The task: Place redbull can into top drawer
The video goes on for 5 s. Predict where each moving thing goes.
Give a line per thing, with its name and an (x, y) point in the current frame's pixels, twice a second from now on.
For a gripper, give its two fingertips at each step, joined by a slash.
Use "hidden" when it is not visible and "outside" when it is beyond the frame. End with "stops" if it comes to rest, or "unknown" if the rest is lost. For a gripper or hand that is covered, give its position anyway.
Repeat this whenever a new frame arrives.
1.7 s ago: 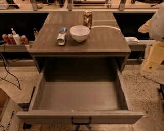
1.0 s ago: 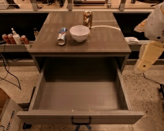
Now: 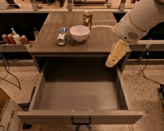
white bowl: (80, 33) (80, 33) (80, 33) (80, 33) (80, 33) (80, 33) (78, 32) (77, 31) stops
robot gripper: (108, 65)/(112, 30) (101, 63)/(104, 30) (96, 62)/(100, 31) (91, 63)/(96, 34) (82, 65)/(88, 38) (75, 63)/(84, 39) (69, 60)/(79, 37) (64, 57)/(73, 35) (59, 56)/(70, 34) (56, 54)/(68, 33) (55, 52)/(67, 32)

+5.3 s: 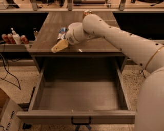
blue and silver Red Bull can: (62, 36) (62, 36) (62, 36) (62, 36) (62, 36) (63, 35) (64, 33) (63, 33) (63, 33) (62, 32) (61, 31)
robot gripper: (53, 51)/(66, 32) (51, 48)/(66, 32) (50, 45)/(65, 31) (50, 44)/(65, 31) (51, 45)/(65, 31) (56, 41)/(64, 34) (59, 38)/(65, 34) stops

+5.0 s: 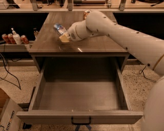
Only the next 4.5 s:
blue and silver Red Bull can: (61, 31) (59, 33) (56, 35) (62, 48) (70, 64) (75, 71) (80, 78) (82, 83) (83, 85) (81, 89)
robot gripper: (60, 38)/(65, 33) (60, 41)/(66, 32) (60, 43)/(66, 32) (66, 56)/(71, 45) (73, 71)/(78, 61) (77, 77)/(83, 69) (82, 84)/(87, 77) (82, 89)/(88, 83) (83, 92)/(89, 86) (80, 95)/(89, 86)

